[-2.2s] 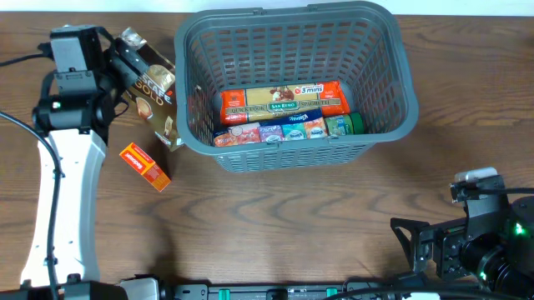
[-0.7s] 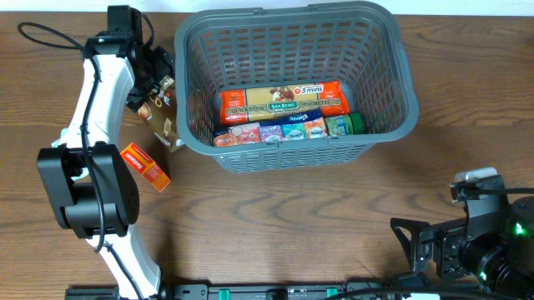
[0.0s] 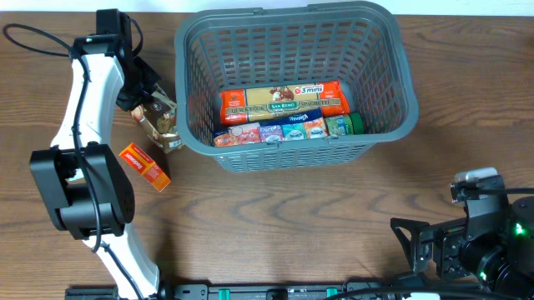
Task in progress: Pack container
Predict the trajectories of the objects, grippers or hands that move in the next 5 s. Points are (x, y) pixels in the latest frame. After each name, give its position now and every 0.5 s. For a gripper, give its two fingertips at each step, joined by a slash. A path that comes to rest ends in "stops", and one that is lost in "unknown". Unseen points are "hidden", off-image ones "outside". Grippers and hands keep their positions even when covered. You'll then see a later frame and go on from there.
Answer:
brown and gold coffee bag: (152, 103) (125, 82) (151, 48) (239, 59) (237, 71) (220, 80) (227, 82) (234, 85) (239, 87) stops
left gripper: (140, 102)/(156, 88) (113, 80)/(126, 67) (141, 46)/(159, 34) (231, 65)/(250, 52) (233, 79)/(250, 69) (206, 92)/(224, 83) (172, 115)/(194, 99) (139, 138)/(164, 116) (113, 158)/(142, 131) (117, 167)/(153, 137) (122, 174)/(164, 142)

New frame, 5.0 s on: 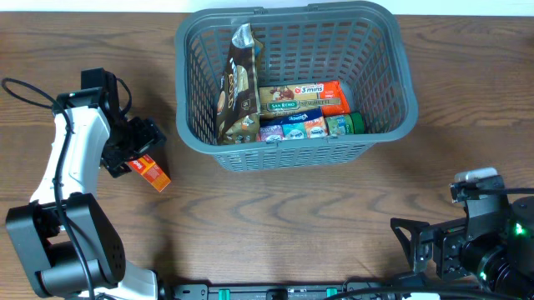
orange Redoxon box: (145, 167) (148, 166) (146, 158) (134, 113) (214, 58) (267, 94) (286, 114) (300, 116) stops
left gripper: (122, 174)/(164, 142) (132, 167)/(155, 150) (129, 161)/(150, 144) (120, 125)/(140, 105) (200, 76)/(217, 50) (257, 100)/(278, 84) (221, 100)/(239, 64) (49, 123)/(80, 99) (55, 122)/(87, 101) (75, 140)/(109, 118) (67, 151)/(100, 129)

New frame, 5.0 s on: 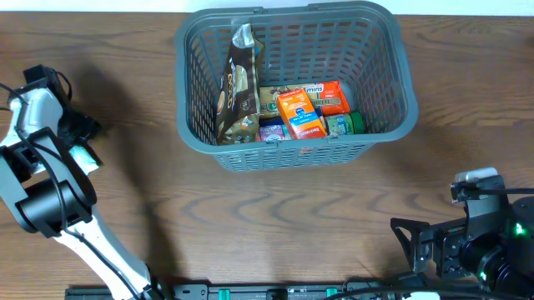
small light teal packet: (75, 154) (80, 150) (95, 94) (220, 28) (274, 95) (276, 126) stops
left gripper: (67, 152)/(99, 130) (73, 149)/(90, 137) (90, 97)/(107, 84) (215, 40)/(234, 32) (267, 93)/(287, 89) (234, 78)/(269, 60) (154, 48)/(189, 31) (148, 100)/(184, 92) (139, 144)/(175, 136) (130, 188)/(166, 180) (134, 196)/(171, 189)

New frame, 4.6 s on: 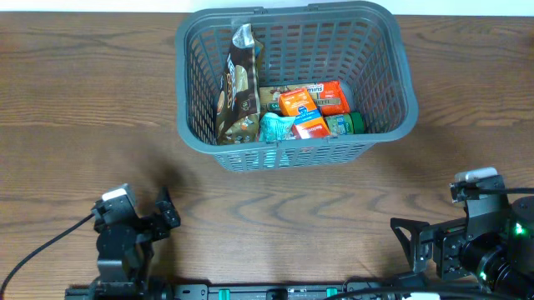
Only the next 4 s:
right gripper: (391, 219)/(453, 187) (391, 219)/(453, 187) (391, 219)/(453, 187) (391, 219)/(452, 187) (370, 188)/(426, 164) (350, 188)/(403, 169) (346, 195)/(400, 176) stops

